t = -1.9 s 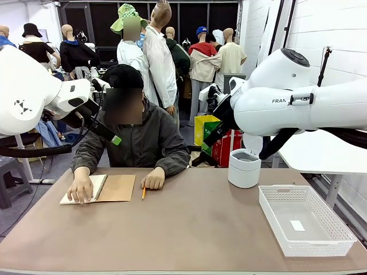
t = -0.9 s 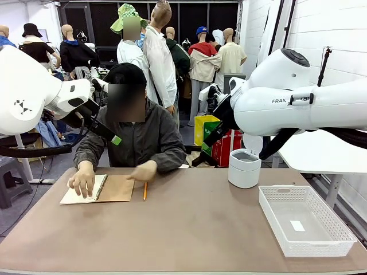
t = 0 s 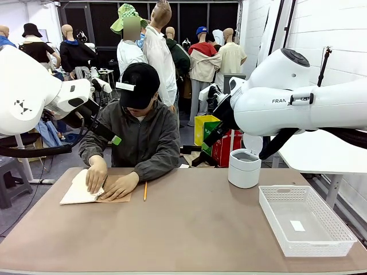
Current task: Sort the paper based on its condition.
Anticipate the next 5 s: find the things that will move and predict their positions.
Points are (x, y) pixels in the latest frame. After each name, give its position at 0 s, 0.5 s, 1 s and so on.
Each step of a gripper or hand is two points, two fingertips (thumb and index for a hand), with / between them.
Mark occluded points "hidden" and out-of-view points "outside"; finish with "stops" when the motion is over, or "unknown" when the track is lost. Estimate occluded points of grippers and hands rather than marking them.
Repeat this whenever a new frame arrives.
white sheet of paper: (85, 185) (100, 167) (112, 149) (104, 157) (103, 162) (102, 159) (100, 154) (104, 154) (111, 160) (122, 162) (122, 160)
hand on the left: (103, 183)/(96, 192) (120, 161)/(118, 168) (118, 136)/(122, 138) (96, 151)/(96, 155) (92, 157)/(94, 162) (90, 153)/(93, 157) (85, 147)/(88, 151) (100, 146)/(102, 150) (111, 151)/(116, 158) (114, 153)/(119, 163) (112, 146)/(121, 156)
hand on the right: (107, 188)/(100, 198) (107, 188)/(100, 198) (107, 188)/(100, 198) (107, 188)/(100, 198) (107, 188)/(100, 198) (107, 185)/(101, 195) (107, 179)/(102, 190) (111, 153)/(107, 160) (122, 152)/(112, 162) (116, 148)/(112, 153) (114, 149)/(110, 156)

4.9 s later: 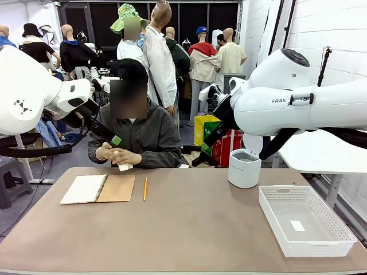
white sheet of paper: (122, 162) (122, 156) (119, 150) (122, 151) hidden hidden hidden hidden (154, 217) stops
hand on the left: (110, 146)/(119, 155) (118, 147)/(128, 160) (121, 146)/(126, 152) (109, 158)/(122, 153) (115, 146)/(122, 149) (119, 147)/(127, 153) (109, 144)/(112, 150) (106, 160)/(109, 164) (102, 175)/(106, 178) stops
hand on the right: (113, 150)/(110, 158) (117, 147)/(114, 149) (132, 142)/(116, 160) (123, 145)/(115, 154) (122, 148)/(121, 152) (120, 146)/(117, 155) (129, 148)/(128, 154) (139, 162)/(142, 167) (149, 175)/(156, 180) (152, 178)/(159, 183) (140, 179)/(152, 184)

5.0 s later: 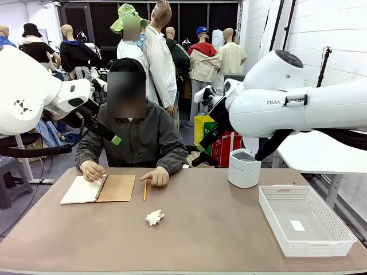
orange pencil: (145, 189) (128, 169) (91, 163) (71, 175) (72, 181) (75, 181) (77, 181) stops
hand on the left: (102, 172)/(105, 177) (112, 165)/(117, 170) (93, 166)/(97, 172) (81, 180)/(85, 185) (84, 189)/(89, 192) (86, 191)/(90, 193) stops
hand on the right: (140, 179)/(152, 184) (127, 161)/(129, 168) (110, 167)/(106, 175) (100, 178)/(94, 187) (99, 181)/(93, 192) (99, 183)/(93, 195) stops
robot's right gripper: (214, 136)/(200, 149) (190, 150)/(177, 164) (173, 167)/(162, 181) (173, 167)/(161, 182) (170, 173)/(159, 188) (160, 194)/(149, 210) (158, 203)/(149, 219) (159, 202)/(151, 217) (159, 205)/(152, 220) (159, 206)/(152, 220) (158, 208)/(151, 223)

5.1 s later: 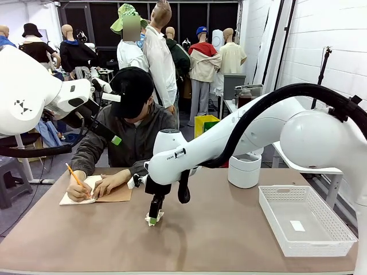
white sheet of paper: (154, 217) (154, 217) (152, 215) (156, 199) (201, 168) (221, 171) (226, 167) (239, 158) (246, 152) (247, 151) hidden
orange pencil: (79, 181) (79, 180) (75, 182) (74, 182) (74, 182) (74, 182) (73, 182) (73, 181) stops
hand on the left: (87, 191)/(91, 195) (87, 191)/(90, 195) (84, 192)/(88, 196) (84, 192)/(88, 195) (83, 192)/(87, 196) (82, 192)/(86, 196) (82, 192)/(86, 196) (82, 192)/(85, 196) stops
robot's right gripper: (158, 209)/(152, 223) (157, 212)/(152, 223) (156, 214)/(153, 220) (158, 202)/(156, 205) (205, 172)/(203, 174) (229, 173)/(225, 176) (227, 173)/(224, 176) (250, 156)/(247, 158) (248, 149)/(245, 152) stops

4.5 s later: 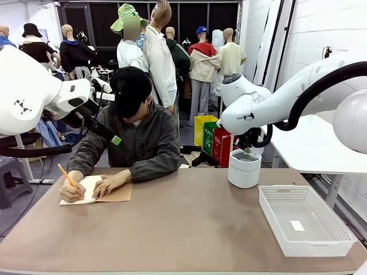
orange pencil: (71, 182) (70, 181) (69, 181) (67, 181) (62, 181) (66, 181) stops
hand on the left: (80, 192)/(84, 196) (79, 192)/(83, 196) (78, 192)/(82, 196) (76, 192)/(79, 195) (71, 192)/(74, 193) stops
robot's right gripper: (250, 149)/(248, 152) (248, 150)/(246, 153) (251, 148)/(247, 152) (252, 143)/(241, 153) (252, 139)/(239, 152) (251, 139)/(238, 152) (251, 139)/(238, 152) (251, 139)/(238, 152) (233, 132)/(218, 143) (216, 135)/(201, 146) (215, 140)/(202, 152)

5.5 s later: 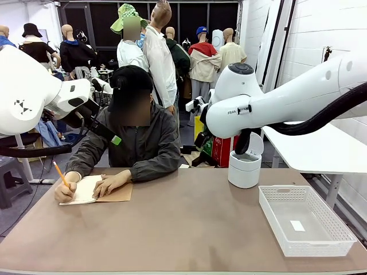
robot's right gripper: (213, 138)/(199, 149) (208, 129)/(192, 138) (208, 128)/(192, 138) (209, 131)/(195, 142) stops

